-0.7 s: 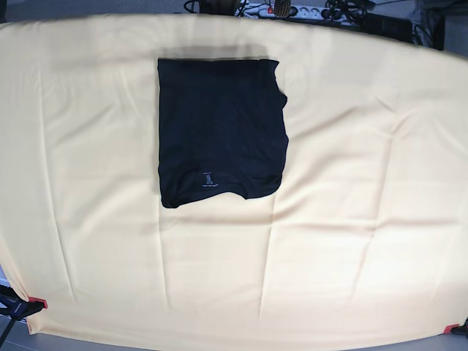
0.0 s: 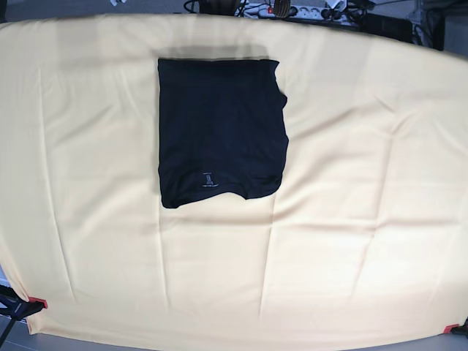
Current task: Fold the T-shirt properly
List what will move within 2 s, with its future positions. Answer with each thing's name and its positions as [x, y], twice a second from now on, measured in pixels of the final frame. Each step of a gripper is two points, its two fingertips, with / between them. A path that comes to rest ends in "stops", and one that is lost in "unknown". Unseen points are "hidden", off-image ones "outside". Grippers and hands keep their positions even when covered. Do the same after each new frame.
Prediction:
robot's left gripper: outside [303, 2]/[302, 2] outside outside outside

